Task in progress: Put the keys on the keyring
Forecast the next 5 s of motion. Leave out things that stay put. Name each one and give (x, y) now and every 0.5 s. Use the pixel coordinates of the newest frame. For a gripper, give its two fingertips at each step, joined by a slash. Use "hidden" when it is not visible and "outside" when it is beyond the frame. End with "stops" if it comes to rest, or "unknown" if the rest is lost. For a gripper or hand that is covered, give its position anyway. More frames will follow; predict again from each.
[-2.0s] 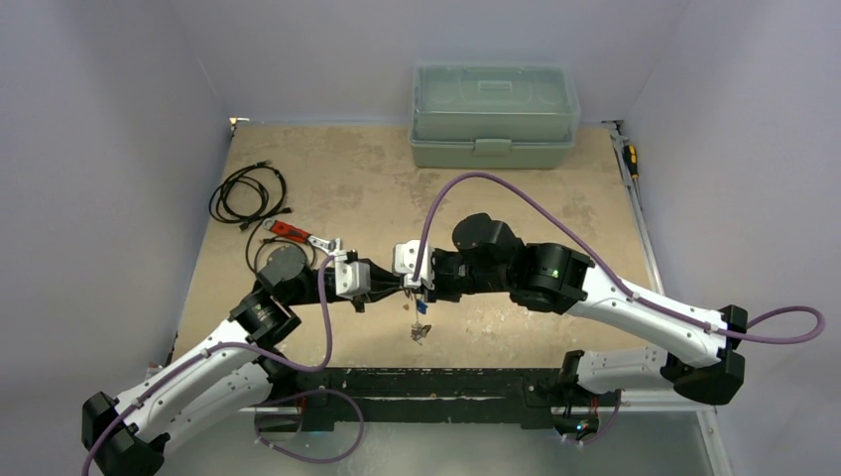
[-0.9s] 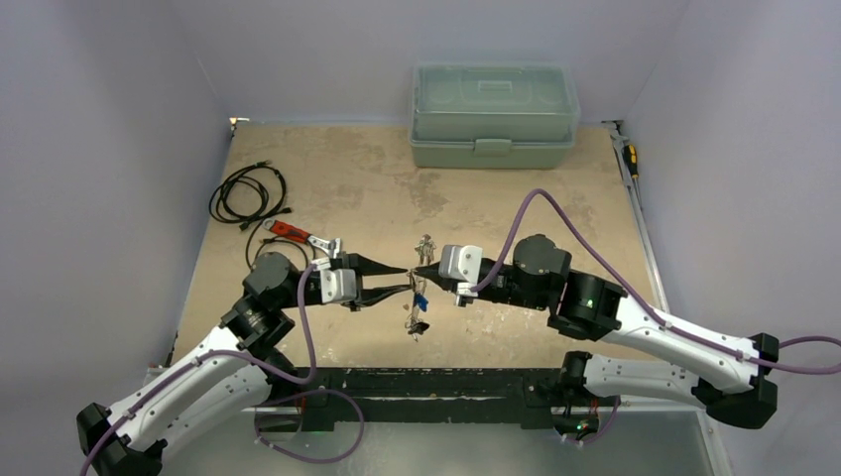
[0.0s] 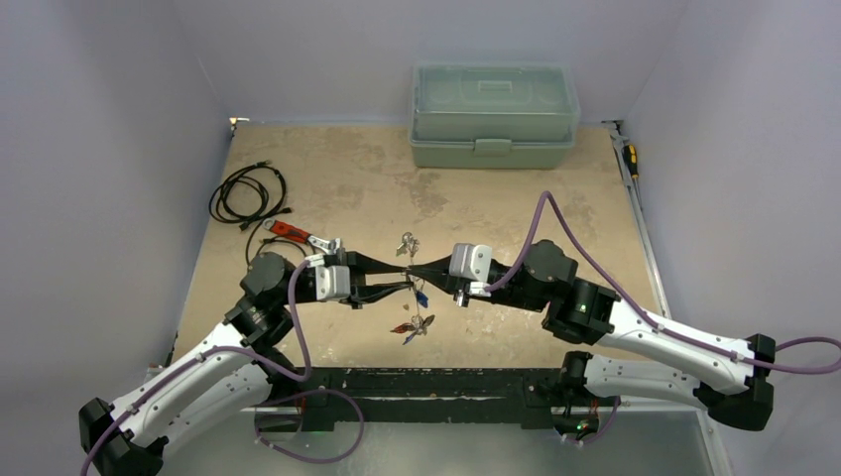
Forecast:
robot's right gripper: (407, 268)/(407, 268) (404, 272)/(404, 272) (401, 274)/(401, 274) (403, 273)/(404, 271) (415, 268)/(421, 242) (409, 277)/(409, 262) (406, 274)/(406, 262) (405, 274)/(405, 264) (406, 273)/(406, 267) stops

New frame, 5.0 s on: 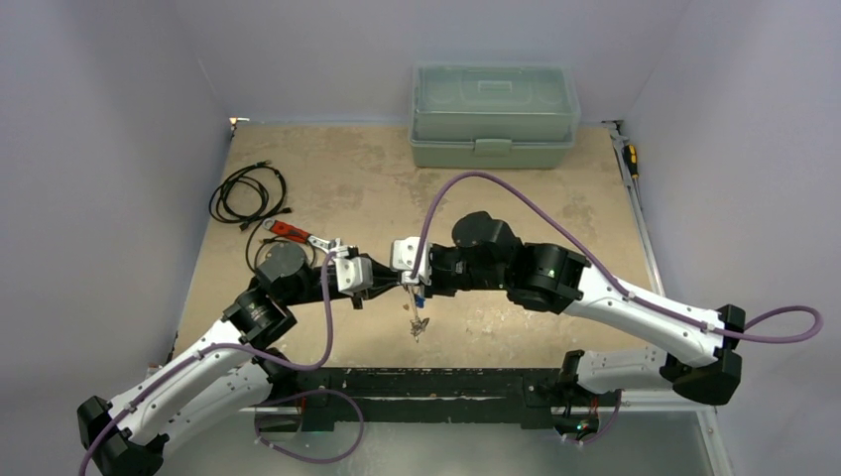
robot's right gripper: (405, 272)/(405, 272) (413, 264)/(413, 264) (413, 263)/(413, 263) (411, 264)/(411, 264) (410, 267)/(410, 267) (409, 268)/(409, 268) (407, 271)/(407, 271) (409, 272)/(413, 249) (405, 280)/(406, 263) (409, 280)/(409, 274) (408, 280)/(408, 277)

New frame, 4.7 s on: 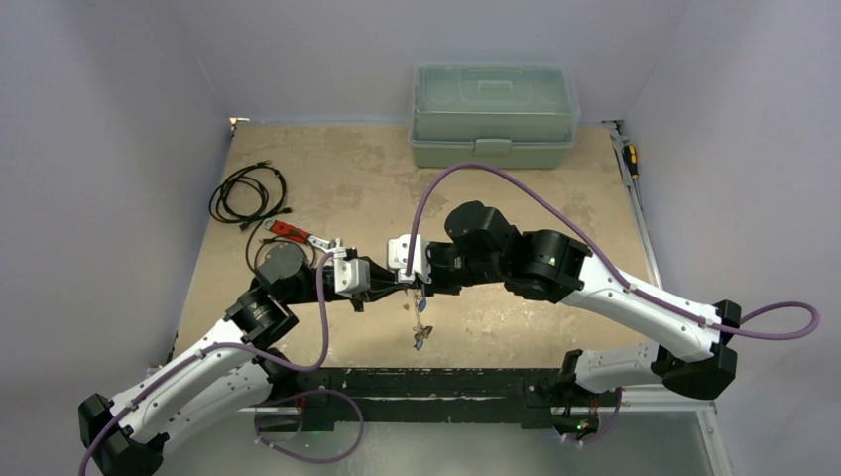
robot's left gripper: (413, 281)/(413, 283) (412, 283)/(412, 285) (405, 269)/(407, 286) (402, 268)/(404, 277) (403, 265)/(406, 278) (395, 257)/(398, 269) (401, 263)/(403, 276) (406, 269)/(407, 281) (407, 270)/(408, 279) stops
robot's right gripper: (410, 279)/(410, 274) (408, 280)/(408, 280) (411, 271)/(411, 271) (408, 265)/(408, 265) (407, 263)/(407, 263) (409, 265)/(409, 265) (408, 266)/(408, 266) (404, 267)/(404, 267) (403, 270)/(403, 270) (403, 270)/(403, 270) (404, 274)/(409, 248)

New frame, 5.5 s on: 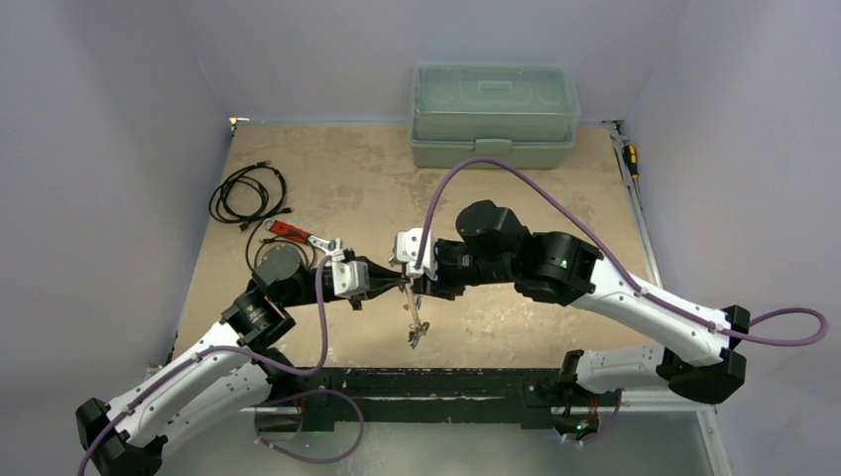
robot's right gripper: (411, 285)/(411, 266) (409, 282)/(409, 271) (406, 280)/(406, 276) (406, 277)/(406, 277) (408, 277)/(408, 274) (406, 279)/(406, 278) (413, 277)/(413, 277) (413, 265)/(413, 265) (412, 263)/(412, 263) stops

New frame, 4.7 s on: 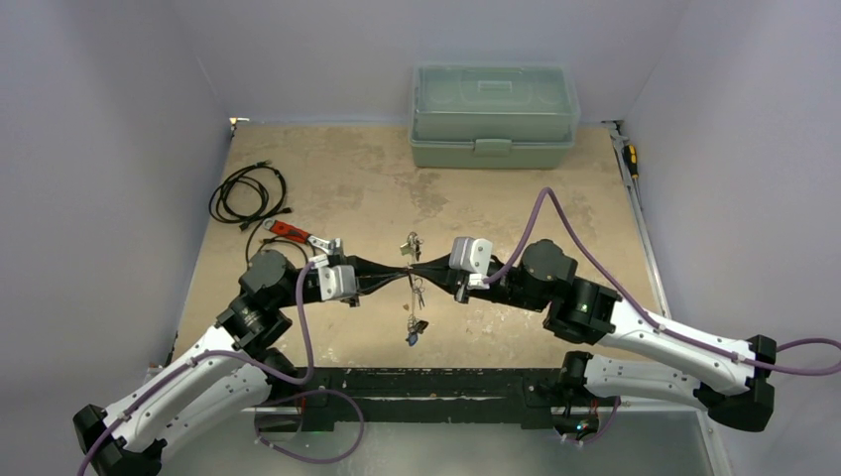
robot's left gripper: (408, 270)/(408, 272) (409, 270)/(409, 272) (401, 263)/(403, 275) (395, 258)/(399, 272) (403, 263)/(405, 277) (406, 270)/(406, 276) (406, 274)/(407, 277) stops

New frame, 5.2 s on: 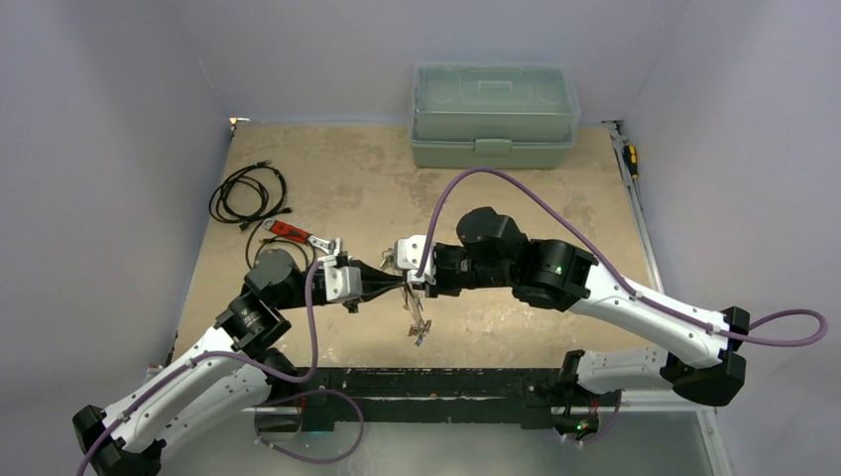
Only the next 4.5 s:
robot's left gripper: (407, 279)/(407, 281) (407, 280)/(407, 282) (407, 279)/(407, 281) (407, 279)/(407, 281) (399, 263)/(402, 275) stops

